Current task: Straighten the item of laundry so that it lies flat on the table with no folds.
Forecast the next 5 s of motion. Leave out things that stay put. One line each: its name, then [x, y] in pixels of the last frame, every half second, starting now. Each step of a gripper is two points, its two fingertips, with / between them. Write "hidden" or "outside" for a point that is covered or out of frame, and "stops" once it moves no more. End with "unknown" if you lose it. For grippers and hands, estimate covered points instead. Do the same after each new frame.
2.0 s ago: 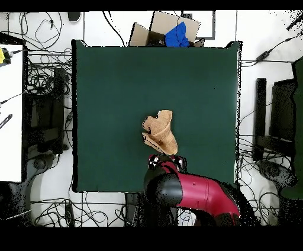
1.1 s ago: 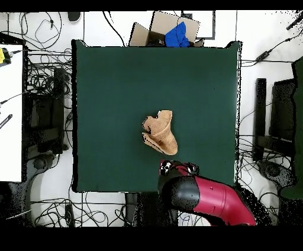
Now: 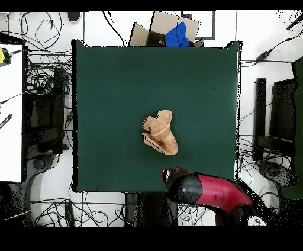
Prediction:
gripper: [170, 172]/[179, 172] [166, 175]/[175, 175] [165, 170]/[173, 170] [163, 153]/[172, 153] [162, 147]/[170, 148] [159, 145]/[167, 145] [160, 141]/[168, 141] [159, 141]/[167, 141] [155, 146]/[164, 146] [153, 150]/[162, 150] [156, 149]/[164, 149]

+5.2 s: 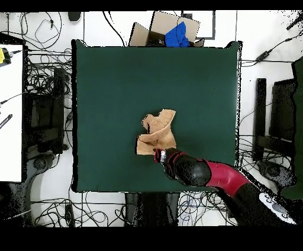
gripper: [156, 150]/[164, 150] [154, 152]/[162, 152] [140, 159]/[148, 158] [131, 168]/[138, 165] [131, 168]/[138, 163] [137, 162]/[144, 157] [143, 154]/[150, 149] [145, 150]/[152, 145] [143, 153]/[150, 147] [140, 156]/[147, 150] [138, 158]/[144, 151]

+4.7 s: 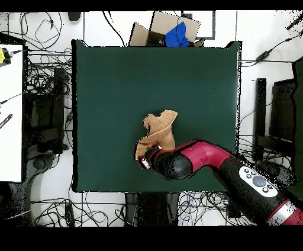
gripper: [139, 157]/[146, 150] [138, 158]/[144, 151] [138, 158]/[145, 151] [137, 159]/[144, 152] [139, 159]/[145, 152] [140, 162]/[146, 155] [146, 160]/[153, 153] [151, 151]/[157, 146] [156, 147]/[164, 142] [163, 143]/[171, 139] [166, 136]/[175, 133]

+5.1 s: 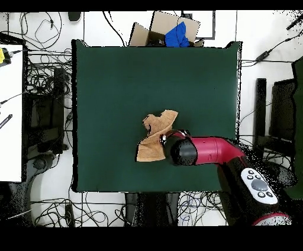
gripper: [167, 134]/[175, 132] [171, 130]/[180, 128] [173, 134]/[182, 133] [171, 137]/[179, 137] [171, 137]/[180, 137] [172, 137]/[180, 137] [176, 132]/[184, 133] [182, 127]/[190, 129] [183, 125]/[191, 127] [175, 126]/[182, 129] [168, 126]/[176, 129]

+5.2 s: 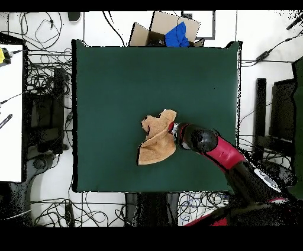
gripper: [168, 126]/[176, 129] [170, 126]/[178, 129] [174, 126]/[182, 128] [170, 127]/[178, 129] [165, 126]/[173, 128] [165, 126]/[172, 128] [165, 125]/[173, 127] [164, 123]/[172, 125] [165, 120]/[173, 123] [165, 122]/[172, 125] [164, 124]/[171, 127]

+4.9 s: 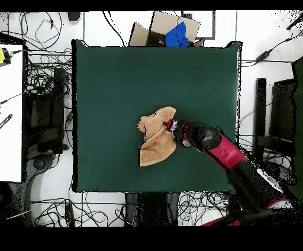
tan towel: [157, 136] [156, 136] [154, 136] [153, 134] [153, 132] stops
gripper: [165, 124]/[172, 127] [163, 123]/[169, 126] [159, 122]/[166, 124] [156, 119]/[163, 120] [155, 115]/[162, 117] [155, 113]/[162, 115] [155, 112]/[163, 114] [155, 108]/[162, 109] [156, 105]/[156, 105] stops

